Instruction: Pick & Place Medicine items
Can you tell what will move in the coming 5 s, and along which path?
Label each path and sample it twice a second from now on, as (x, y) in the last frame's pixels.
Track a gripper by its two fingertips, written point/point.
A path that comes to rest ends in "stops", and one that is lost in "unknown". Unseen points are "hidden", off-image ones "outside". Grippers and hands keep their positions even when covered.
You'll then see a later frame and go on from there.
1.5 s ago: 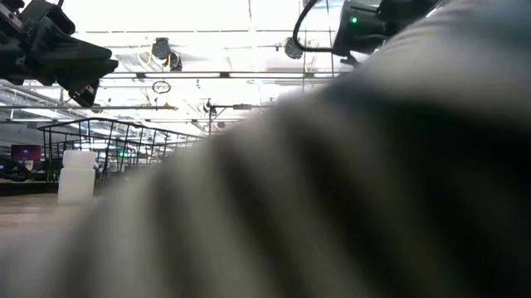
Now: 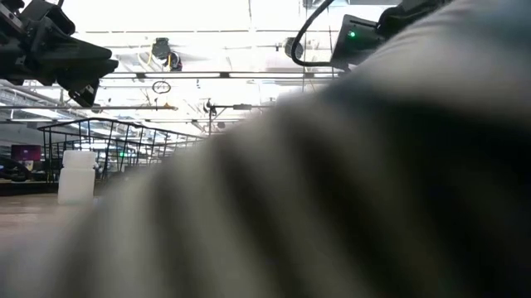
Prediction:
robot's left gripper: (119, 62)/(111, 52) (119, 62)/(111, 52) (119, 62)/(111, 52) (119, 62)/(111, 52) (119, 62)/(111, 52) (119, 62)/(111, 52) (119, 62)/(111, 52) (119, 62)/(111, 52) (119, 62)/(111, 52) (117, 22)/(108, 11) (116, 9)/outside
robot's right gripper: (367, 185)/(362, 182) (365, 185)/(358, 181) (374, 165)/(365, 163) (382, 111)/(378, 117) (389, 113)/(383, 123) (408, 98)/(396, 109) (420, 69)/(407, 81) (428, 76)/(412, 87) stops

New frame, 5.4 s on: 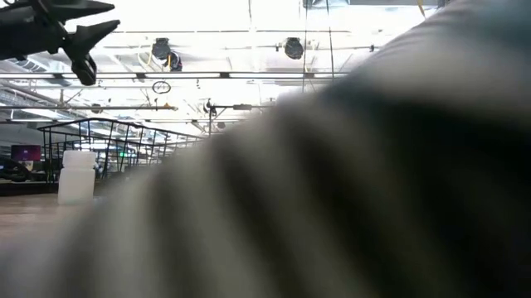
small white plastic bottle: (77, 178) (77, 178) (77, 178) (77, 178) (77, 178) (77, 178) (85, 178) (95, 178) (98, 178) (102, 177) (108, 168)
robot's left gripper: (121, 20)/(114, 6) (127, 35)/(123, 22) (148, 2)/outside (99, 16)/outside (43, 107)/(50, 84) (5, 186)/(9, 184) (36, 216)/(44, 222) (77, 195)/(89, 200) (100, 186)/(115, 190) (114, 204)/(129, 209) (102, 210)/(116, 213)

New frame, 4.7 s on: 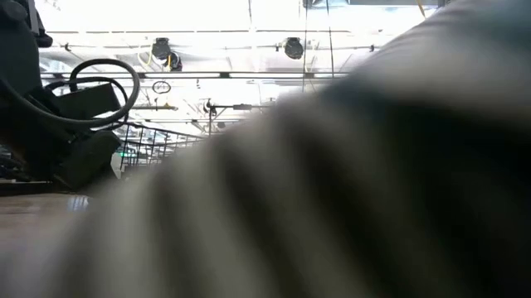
small white plastic bottle: (104, 177) (110, 162) (117, 147) (163, 43) (212, 41) (237, 53) (262, 65) (286, 78) (286, 78) (285, 78) (307, 74)
robot's left gripper: (106, 207)/(120, 212) (106, 208)/(116, 211) (125, 168)/(134, 168) (185, 67)/(190, 54) (228, 62)/(233, 49) (247, 94)/(253, 84) (299, 92)/(306, 85) (295, 100)/(302, 94) (293, 102)/(300, 97) (295, 100)/(302, 95) (293, 81)/(303, 68)
robot's right gripper: (425, 77)/(410, 85) (425, 77)/(410, 85) (425, 77)/(410, 85) (425, 77)/(410, 85) (424, 52)/(409, 68) (404, 45)/(395, 64) (348, 56)/(343, 68) (304, 59)/(288, 72) (288, 69)/(276, 80) (283, 73)/(277, 79) (295, 76)/(290, 80)

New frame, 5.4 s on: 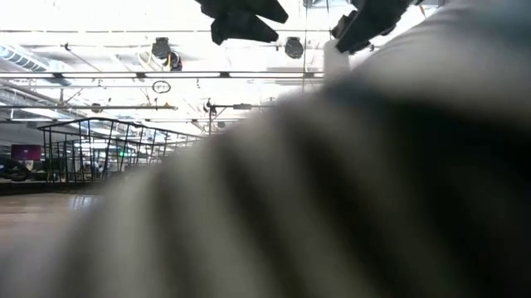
robot's left gripper: (281, 38)/(289, 19) (270, 50)/(280, 34) (270, 53)/(280, 36) (270, 53)/(280, 36) (270, 54)/(280, 35) (222, 18)/outside (119, 28)/outside outside outside outside outside
robot's right gripper: (332, 61)/(325, 68) (361, 125)/(354, 130) (351, 170)/(345, 170) (353, 179)/(346, 178) (353, 154)/(344, 156) (385, 88)/(377, 96) (394, 82)/(387, 90) stops

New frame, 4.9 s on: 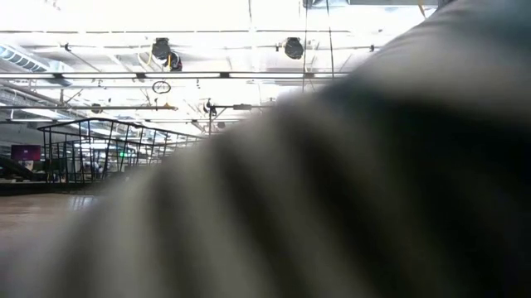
tan bandage roll: hidden hidden (69, 126) (153, 113) (211, 111) (218, 130) hidden hidden hidden hidden hidden
robot's left gripper: outside outside (6, 158)/(18, 154) (149, 123)/(161, 115) (227, 109)/(236, 100) (232, 147)/(243, 138) (236, 156)/(246, 147) (230, 160)/(253, 142) (231, 157)/(255, 138) (236, 86)/(252, 59) outside

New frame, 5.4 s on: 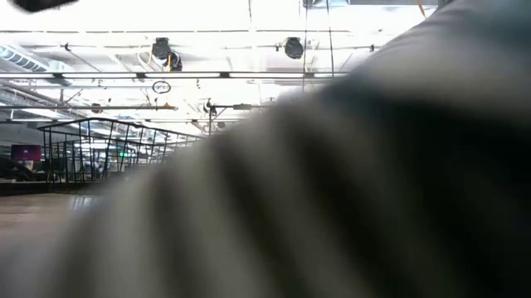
pink bandage roll: hidden hidden hidden (3, 195) (15, 195) (20, 180) (23, 177) (71, 167) (157, 115) (245, 78) (281, 92)
robot's left gripper: outside outside outside outside outside outside outside (56, 191)/(80, 180) (160, 140)/(181, 93) (258, 96)/(277, 50) (281, 114)/(302, 85)
robot's right gripper: (392, 86)/(386, 93) (392, 86)/(386, 93) (392, 99)/(386, 104) (389, 96)/(385, 101) stops

